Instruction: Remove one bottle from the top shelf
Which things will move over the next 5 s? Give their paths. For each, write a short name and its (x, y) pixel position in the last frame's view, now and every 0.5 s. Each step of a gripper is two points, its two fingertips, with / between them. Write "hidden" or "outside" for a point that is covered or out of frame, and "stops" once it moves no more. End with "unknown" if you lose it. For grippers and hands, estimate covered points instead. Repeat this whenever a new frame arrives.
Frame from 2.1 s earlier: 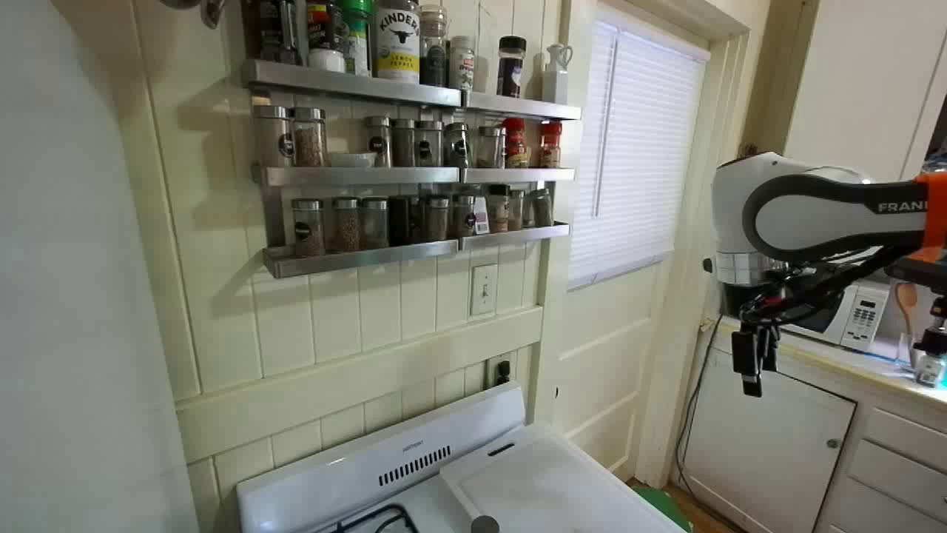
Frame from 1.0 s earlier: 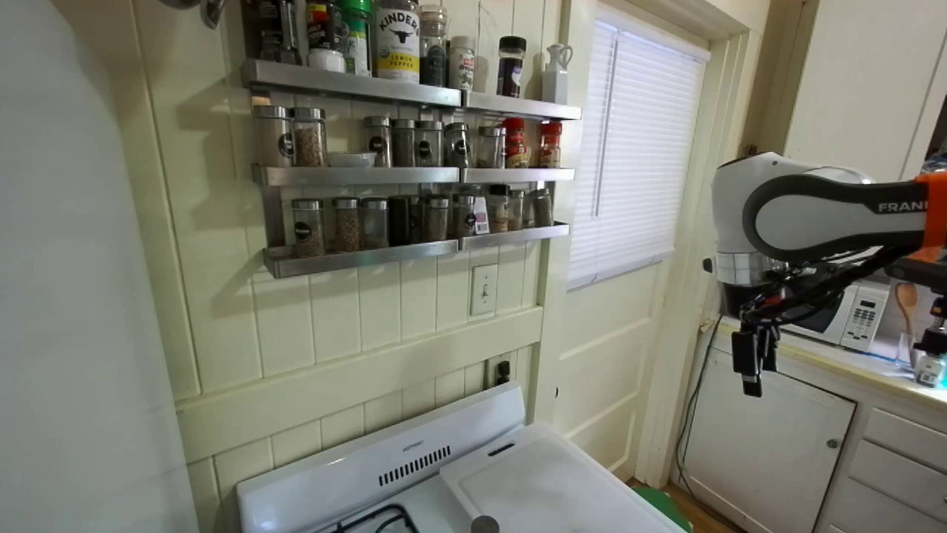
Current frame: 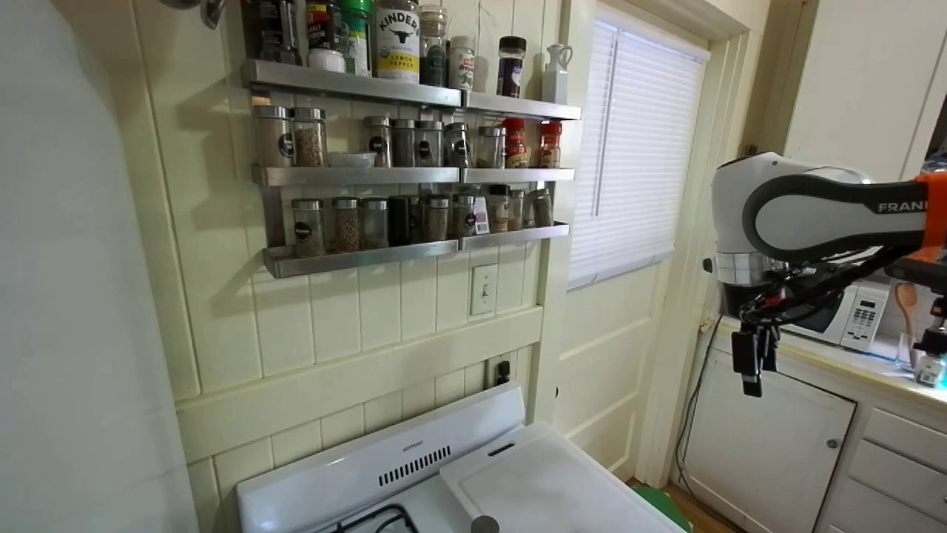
gripper: (768, 370)/(754, 394) (768, 370)/(754, 394) (768, 370)/(754, 394) (768, 370)/(754, 394) (750, 349)/(736, 372) (673, 261)/(659, 285) (608, 167)/(592, 188) (541, 84)/(528, 108) (516, 77)/(506, 104) (491, 61)/(471, 84) (475, 47)/(438, 54)

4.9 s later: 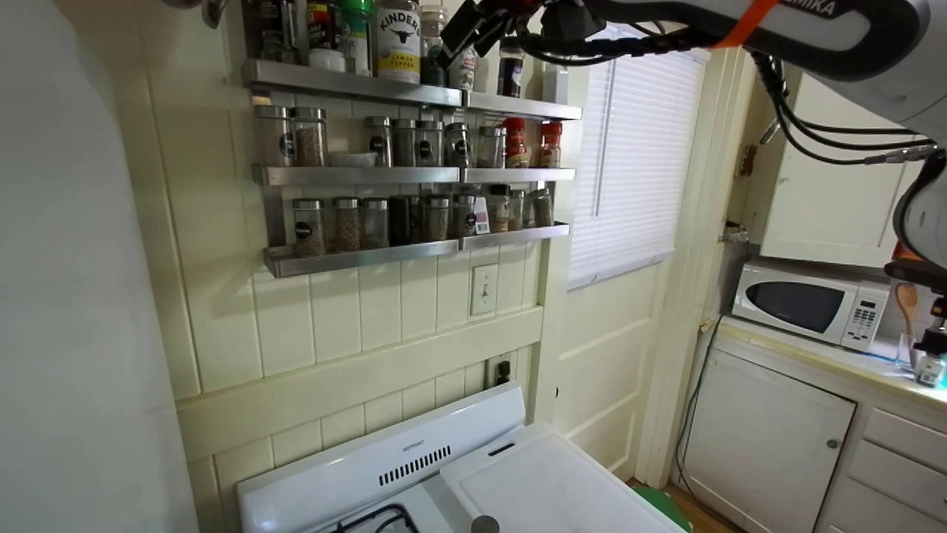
Kinder's lemon pepper bottle with black cap: (397, 40) (397, 40) (397, 40) (397, 40) (397, 40) (397, 40) (395, 38) (392, 32) (398, 5) (435, 2) (505, 13)
gripper: (478, 51)/(444, 64) (473, 43)/(434, 48) (437, 38)/(390, 29) (426, 39)/(377, 23) (428, 39)/(379, 20) (420, 42)/(372, 23) (411, 43)/(375, 30) (407, 30)/(372, 16) outside outside outside

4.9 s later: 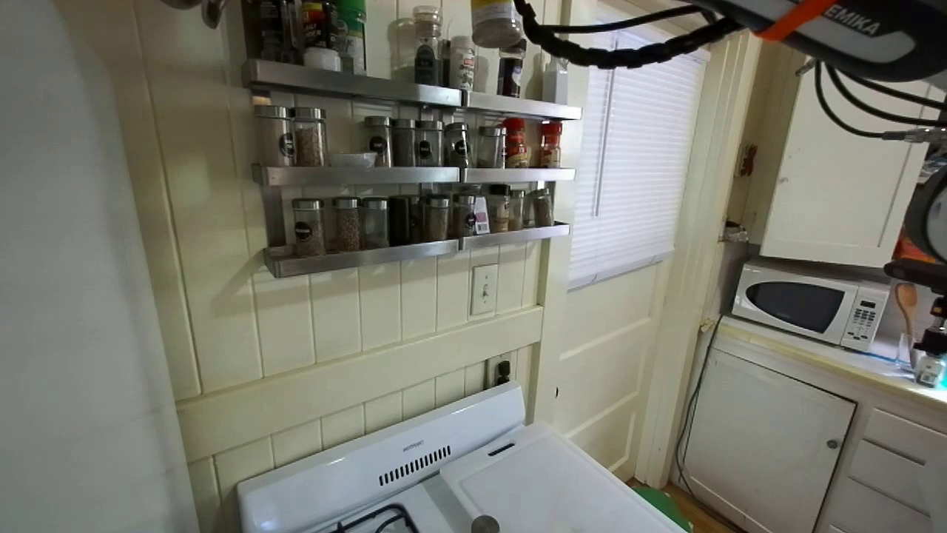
Kinder's lemon pepper bottle with black cap: (496, 3) (528, 43) (545, 136) (567, 187) (543, 218) (538, 290) (593, 354) (593, 356) (579, 373) (545, 405) (519, 423)
gripper: outside (553, 26)/(507, 21) (566, 132)/(521, 132) (596, 196)/(550, 198) (566, 205)/(521, 207) (553, 280)/(517, 286) (604, 341)/(572, 349) (605, 345)/(574, 353) (589, 364)/(560, 373) (554, 392)/(527, 402) (527, 413)/(501, 423)

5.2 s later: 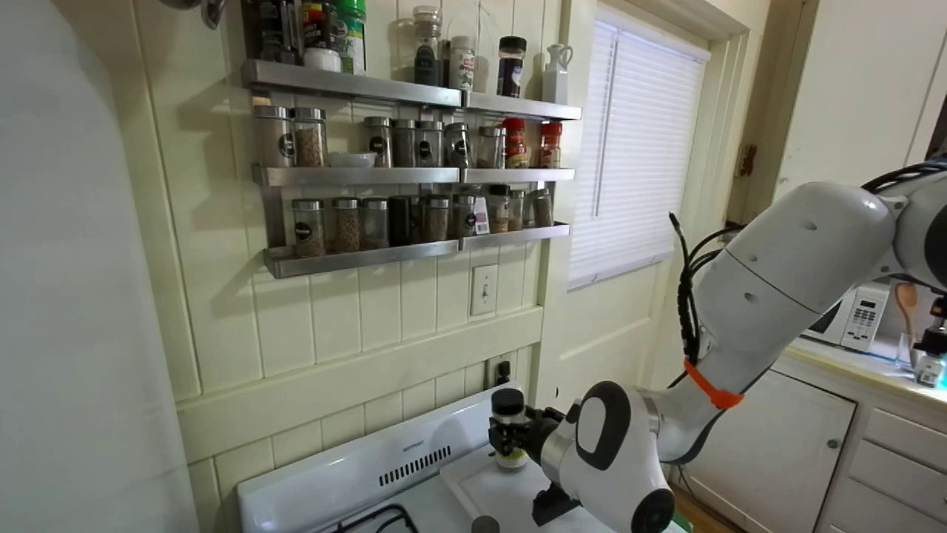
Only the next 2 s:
gripper: (521, 411)/(491, 422) (523, 410)/(486, 424) (539, 402)/(498, 412) (574, 434)/(531, 453) (585, 453)/(545, 482)

